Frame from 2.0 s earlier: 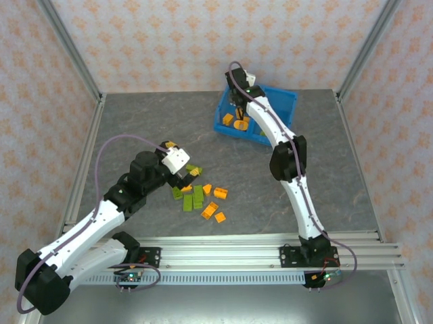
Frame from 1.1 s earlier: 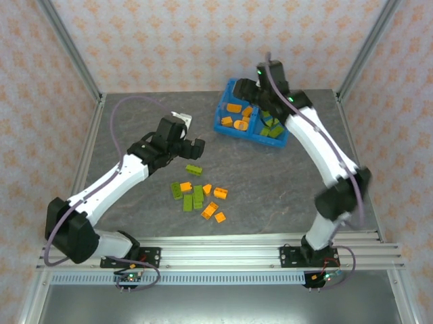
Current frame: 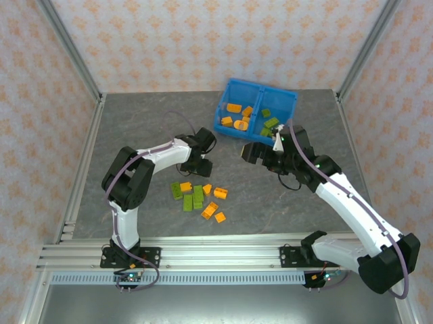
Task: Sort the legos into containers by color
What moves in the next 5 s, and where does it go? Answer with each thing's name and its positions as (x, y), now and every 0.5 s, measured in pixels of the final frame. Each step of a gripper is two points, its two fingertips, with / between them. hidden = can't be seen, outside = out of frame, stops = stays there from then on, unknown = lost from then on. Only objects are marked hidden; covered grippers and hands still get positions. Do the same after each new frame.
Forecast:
robot's left gripper: (191, 170)/(205, 173) (215, 140)/(230, 142) (261, 110)/(275, 114) (268, 110)/(283, 113) (262, 104)/(281, 106) (179, 87)/(206, 91) (142, 166)/(161, 192) (155, 192)/(164, 220) (157, 189)/(166, 218) (158, 185)/(168, 214) (167, 166)/(184, 191)
robot's right gripper: (244, 153)/(265, 160) (250, 151)/(269, 159) (275, 150)/(294, 161) (277, 157)/(297, 168) (278, 157)/(297, 169) (252, 166)/(274, 170) (202, 195)/(212, 191) (194, 198)/(207, 196) (195, 195)/(204, 194) (197, 183)/(204, 183) (250, 132)/(256, 132)

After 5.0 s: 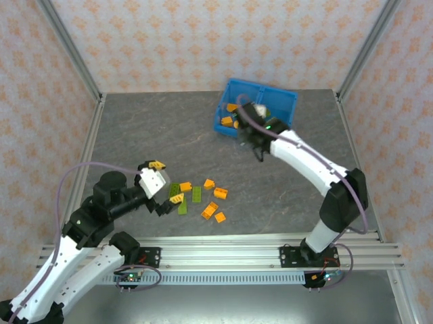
orange wedge brick: (209, 184) (209, 184) (209, 184) (209, 184) hidden hidden hidden hidden (238, 113) stops
robot's left gripper: (167, 168)/(183, 193) (166, 155)/(189, 165) (176, 166)/(199, 172) (199, 171)/(220, 175) (205, 180)/(218, 183) (205, 185)/(212, 187) (221, 114)/(228, 114) (235, 108)/(242, 108) (227, 97)/(243, 97) (184, 93)/(210, 107) (171, 175)/(178, 206)
robot's right gripper: (245, 135)/(252, 135) (271, 113)/(278, 115) (272, 102)/(282, 106) (248, 156)/(266, 161) (250, 161)/(270, 168) (248, 162)/(268, 169) (243, 161)/(261, 167) (247, 158)/(265, 164) (248, 158)/(267, 164) (240, 170)/(261, 173) (214, 201)/(236, 197)

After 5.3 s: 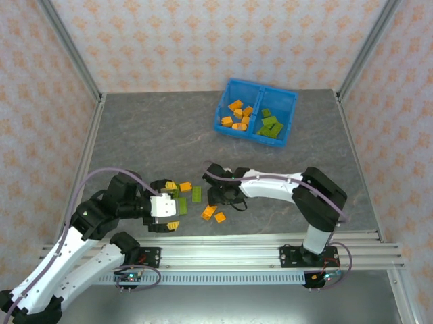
robot's left gripper: (177, 190)/(179, 220) (178, 185)/(182, 215) (172, 160)/(189, 185) (162, 154)/(185, 167) (156, 166)/(181, 166) (164, 183)/(184, 182) (166, 193)/(181, 193) (172, 192)/(180, 192) (224, 134)/(231, 134) (271, 115)/(278, 115) (269, 122)/(281, 123)
robot's right gripper: (214, 200)/(230, 198) (212, 186)/(222, 186) (224, 113)/(234, 115) (229, 107)/(239, 110) (227, 101)/(240, 105) (221, 130)/(239, 131) (213, 178)/(228, 179) (208, 176)/(223, 177) (241, 152)/(260, 156) (270, 150)/(290, 158) (273, 150)/(294, 159)

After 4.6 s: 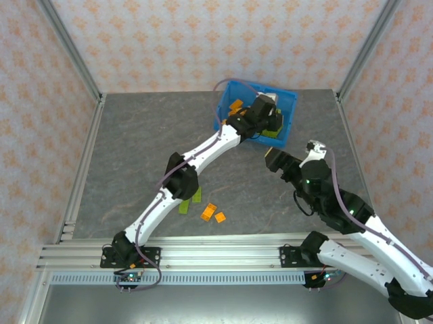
small orange brick: hidden hidden (187, 184) (187, 184) (187, 184) (186, 183) hidden hidden (235, 109) (229, 113) (229, 113)
robot's left gripper: (271, 118)/(278, 118) (269, 121)/(281, 122) (221, 112)/(236, 115) (171, 169)/(191, 172) (176, 182)/(196, 186) (181, 184)/(191, 185) (200, 142)/(210, 142) (229, 102)/(238, 102) (232, 95)/(246, 93) (209, 109)/(224, 109) (188, 191)/(202, 196)
robot's right gripper: (272, 150)/(292, 158) (273, 150)/(294, 159) (265, 154)/(287, 161) (232, 170)/(253, 171) (226, 170)/(246, 173) (226, 168)/(247, 173) (232, 159)/(253, 165) (246, 150)/(267, 159) (249, 149)/(270, 158) (251, 151)/(272, 160) (252, 155)/(275, 163)

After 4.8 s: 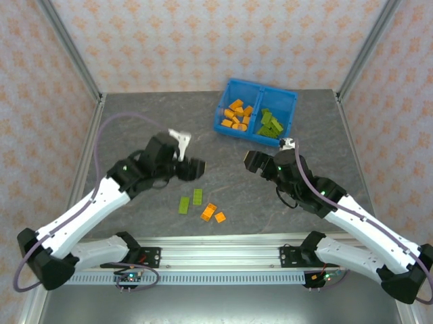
long orange brick: (208, 212) (208, 212) (208, 212) (210, 212) (216, 157) (225, 137) (235, 125) (246, 112) stops
robot's left gripper: (188, 159)/(203, 164) (197, 209)/(211, 216) (202, 211)/(213, 218) (203, 214)/(209, 217) (212, 166)/(219, 169) (234, 109)/(240, 110) (234, 113)/(244, 114) (225, 112)/(236, 114) (204, 172)/(220, 176) (210, 207)/(228, 213) (214, 215)/(227, 223)
robot's right gripper: (251, 155)/(273, 163) (249, 161)/(271, 167) (235, 198)/(253, 196) (235, 202)/(254, 200) (239, 179)/(259, 179) (253, 147)/(276, 152) (254, 146)/(278, 152) (255, 148)/(278, 154) (255, 161)/(279, 165) (257, 184)/(281, 186) (257, 185)/(281, 187)

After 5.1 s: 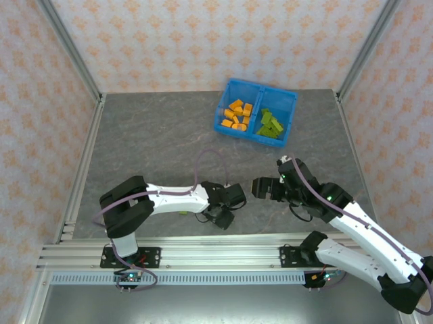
green rectangular brick: hidden hidden (198, 197) (198, 197) (198, 197) (198, 197) (198, 197) (198, 197) (201, 196) hidden (275, 123)
robot's left gripper: (214, 215)/(225, 222) (216, 216)/(222, 221) (218, 187)/(224, 189) (231, 106)/(237, 106) (235, 105)/(247, 105) (208, 91)/(223, 93) (149, 162)/(169, 186) (153, 194)/(162, 223) (152, 194)/(161, 223) (165, 183)/(175, 213) (178, 164)/(191, 193)
robot's right gripper: (256, 186)/(280, 187) (248, 200)/(268, 200) (255, 187)/(277, 188) (260, 160)/(282, 166) (263, 159)/(283, 166) (246, 164)/(267, 168) (201, 181)/(222, 182) (191, 198)/(210, 197) (201, 199)/(209, 198) (218, 173)/(224, 173) (271, 122)/(276, 125)

